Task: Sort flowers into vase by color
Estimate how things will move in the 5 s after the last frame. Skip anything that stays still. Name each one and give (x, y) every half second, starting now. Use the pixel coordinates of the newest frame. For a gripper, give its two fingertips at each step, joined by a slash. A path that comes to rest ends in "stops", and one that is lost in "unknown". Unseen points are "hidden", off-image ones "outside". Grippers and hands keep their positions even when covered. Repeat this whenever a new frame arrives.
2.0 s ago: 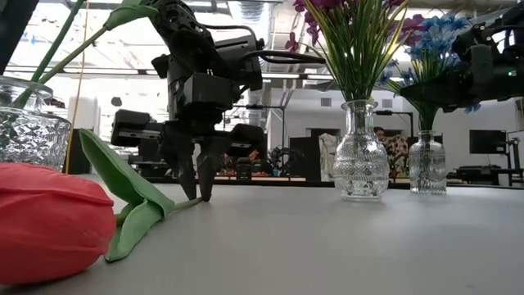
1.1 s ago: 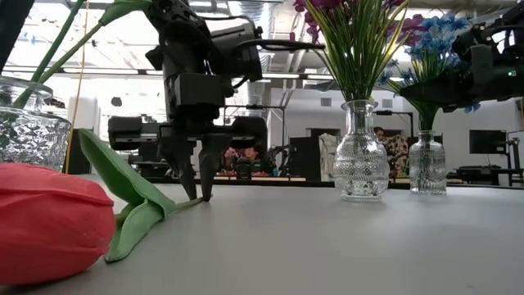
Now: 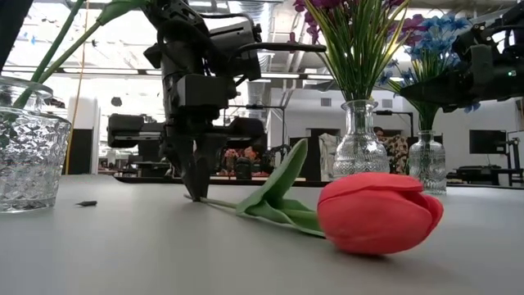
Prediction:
red tulip: (332, 207) (364, 205) (371, 89) (348, 47) (317, 24) (291, 8) (277, 14) (268, 9) (207, 154) (195, 189) (196, 188)
robot's left gripper: (196, 205)/(196, 205) (200, 187)/(200, 187) (220, 134)/(220, 134) (219, 99)/(219, 99) (208, 67)/(208, 67) (197, 33)/(197, 33) (183, 38)/(183, 38) (171, 21)/(171, 21) (150, 19)/(150, 19) (146, 60)/(146, 60) (141, 124)/(139, 123)

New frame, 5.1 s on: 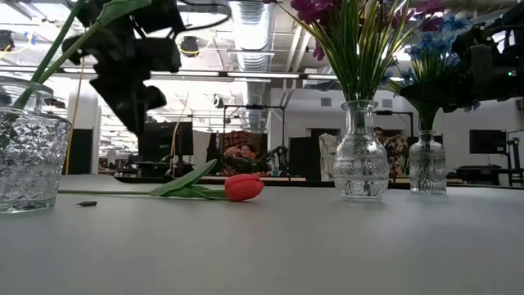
red tulip: (196, 188) (196, 188) (196, 188) (201, 188) (205, 188) (207, 150) (191, 87) (149, 45) hidden hidden (13, 20)
robot's left gripper: (142, 133)/(137, 131) (151, 173)/(144, 171) (156, 195)/(149, 194) (158, 196)/(150, 197) (157, 196)/(156, 196) (185, 163)/(185, 163) (193, 99)/(193, 99) (162, 26)/(162, 26) outside outside outside

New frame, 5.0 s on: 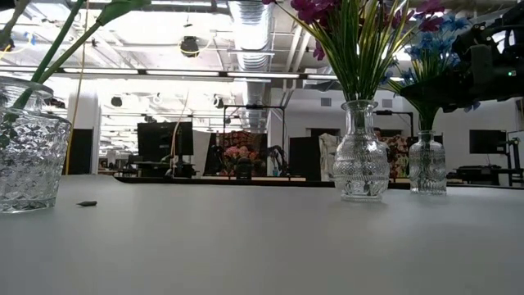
red tulip: (13, 20) (20, 31) (25, 26) (39, 38) (45, 43) (45, 45) stops

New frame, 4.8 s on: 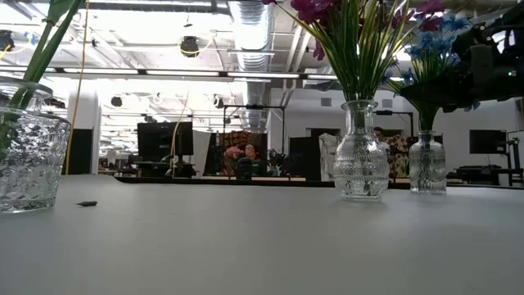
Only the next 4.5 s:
robot's left gripper: outside (129, 1)/(129, 1) (133, 41)/(133, 41) (135, 59)/(135, 59) (137, 60)/(137, 60) (139, 73)/(139, 73) stops

